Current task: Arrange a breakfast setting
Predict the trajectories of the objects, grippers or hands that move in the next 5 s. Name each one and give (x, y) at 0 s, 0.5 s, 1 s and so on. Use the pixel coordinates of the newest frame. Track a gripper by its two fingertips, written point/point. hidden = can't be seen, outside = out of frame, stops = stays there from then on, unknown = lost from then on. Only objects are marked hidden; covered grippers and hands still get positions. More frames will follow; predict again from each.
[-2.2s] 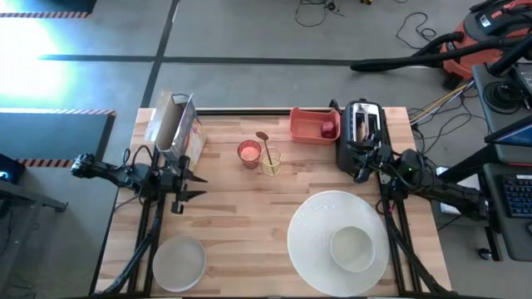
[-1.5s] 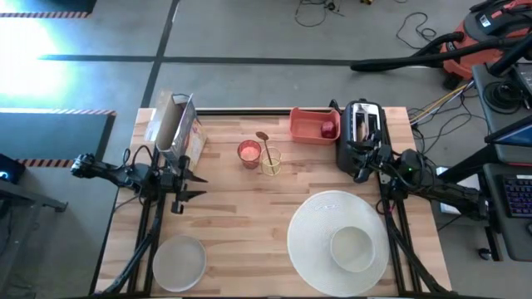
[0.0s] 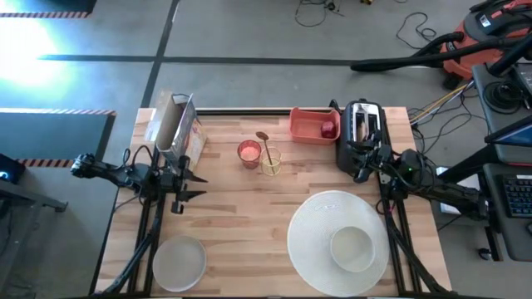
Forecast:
robot's left gripper: (208, 183)/(207, 191) (208, 183)/(206, 191) (202, 177)/(201, 186) (205, 173)/(203, 181) (223, 168)/(225, 176) (238, 178)/(240, 184) (245, 182)/(247, 187) (252, 180)/(256, 188) (257, 188)/(263, 196) (254, 188)/(259, 195) (242, 178)/(248, 184)

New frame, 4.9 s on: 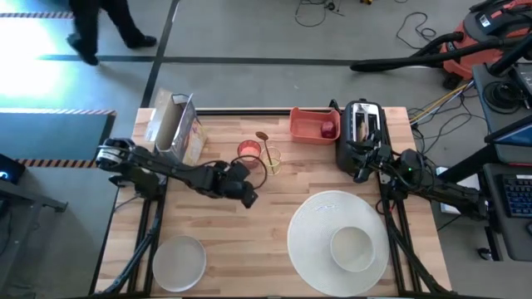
robot's left gripper: (242, 177)/(248, 183) (245, 185)/(251, 191) (267, 185)/(269, 193) (272, 206)/(271, 215) (283, 205)/(282, 215) (301, 216)/(299, 226) (307, 225)/(305, 234) (306, 225)/(304, 234) (304, 222)/(301, 231) (306, 215)/(303, 224) (306, 211)/(303, 220)
robot's right gripper: (338, 150)/(340, 144) (338, 150)/(340, 144) (338, 150)/(340, 144) (338, 150)/(340, 144) (338, 150)/(340, 144) (340, 147)/(341, 143) (347, 143)/(347, 139) (349, 141)/(348, 138) (357, 142)/(358, 139) (369, 156)/(372, 153) (375, 160)/(379, 157)

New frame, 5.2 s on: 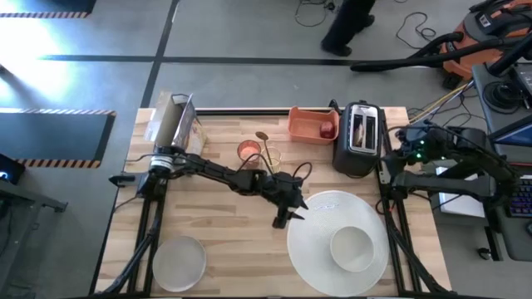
large white plate: (338, 243) (338, 243) (338, 243) (338, 243) (337, 243) (336, 243) (329, 241) (313, 236) (294, 228) (283, 222) (277, 218)
small white bowl: (352, 249) (352, 249) (352, 249) (351, 249) (350, 248) (350, 248) (342, 245) (326, 240) (306, 233) (292, 226) (285, 222)
robot's left gripper: (306, 209)/(303, 218) (309, 211)/(307, 219) (308, 212)/(306, 220) (307, 216)/(304, 224) (304, 223)/(301, 232) (302, 226)/(299, 235) (290, 226)/(288, 234) (274, 223)/(272, 231) (253, 213)/(251, 221) (244, 206)/(242, 214) (243, 194)/(241, 202)
robot's right gripper: (376, 159)/(380, 157) (364, 156)/(368, 152) (347, 160)/(350, 156) (339, 186)/(342, 181) (342, 213)/(345, 207) (348, 226)/(350, 220) (348, 226)/(350, 220) (348, 226)/(350, 220) (348, 226)/(350, 220) (348, 226)/(350, 220) (345, 222)/(347, 216)

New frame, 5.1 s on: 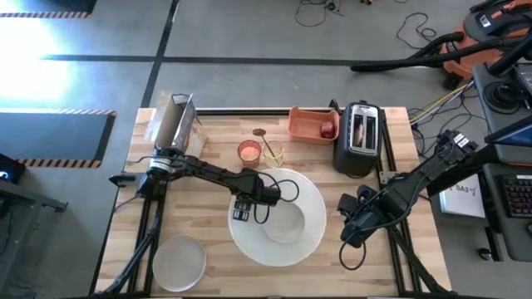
small white bowl: (283, 222) (278, 216) (274, 213) stops
robot's left gripper: (244, 191)/(242, 199) (244, 180)/(242, 188) (244, 175)/(242, 183) (250, 171)/(249, 180) (250, 193)/(248, 203) (247, 218)/(244, 227) (239, 223)/(237, 233) (240, 222)/(238, 231) (246, 207)/(245, 217) (251, 201)/(252, 211) (253, 211)/(253, 221)
robot's right gripper: (345, 222)/(347, 216) (345, 222)/(347, 216) (344, 221)/(347, 216) (343, 220)/(345, 214) (332, 213)/(334, 207) (320, 205)/(321, 199) (312, 206)/(312, 200) (311, 209)/(312, 203) (303, 210)/(303, 203) (300, 212)/(300, 206) (301, 222)/(297, 214)

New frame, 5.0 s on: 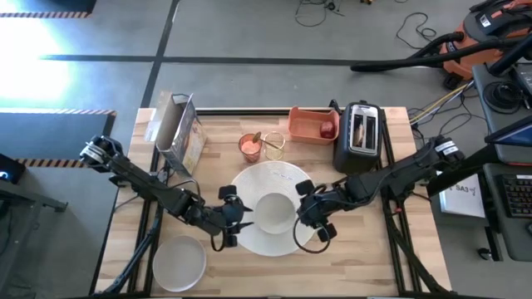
small white bowl: (274, 213) (274, 213) (274, 213) (274, 213) (274, 213) (275, 213) (276, 213) (280, 211) (291, 199) (295, 195) (297, 194)
robot's right gripper: (301, 222)/(297, 214) (297, 226)/(294, 221) (296, 226)/(292, 222) (290, 228)/(287, 224) (290, 228)/(287, 225) (293, 227)/(290, 225) (293, 227)/(290, 224) (292, 225)/(292, 225) (302, 214)/(302, 214) (306, 211)/(306, 211) (306, 211)/(304, 208)

